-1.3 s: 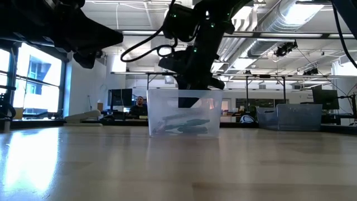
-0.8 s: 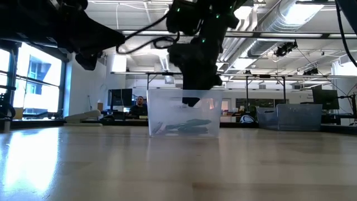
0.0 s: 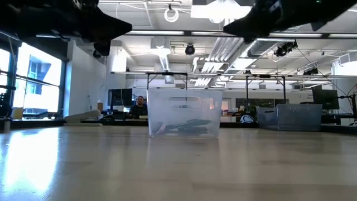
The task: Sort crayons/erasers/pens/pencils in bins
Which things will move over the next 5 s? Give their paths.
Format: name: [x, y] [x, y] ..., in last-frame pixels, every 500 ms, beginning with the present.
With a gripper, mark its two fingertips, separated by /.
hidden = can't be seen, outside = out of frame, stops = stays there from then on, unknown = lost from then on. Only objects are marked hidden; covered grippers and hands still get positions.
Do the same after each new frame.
robot's left gripper: [133, 29]/[133, 29] [123, 24]/[123, 24] [115, 24]/[115, 24] [110, 32]/[110, 32] [98, 43]/[98, 43] [98, 50]/[98, 50] [98, 55]/[98, 55] stops
robot's right gripper: [222, 30]/[222, 30] [261, 22]/[261, 22] [281, 21]/[281, 21] [277, 34]/[277, 34] [274, 35]/[274, 35] [271, 50]/[271, 50] [270, 59]/[270, 59] [270, 66]/[270, 66] stops

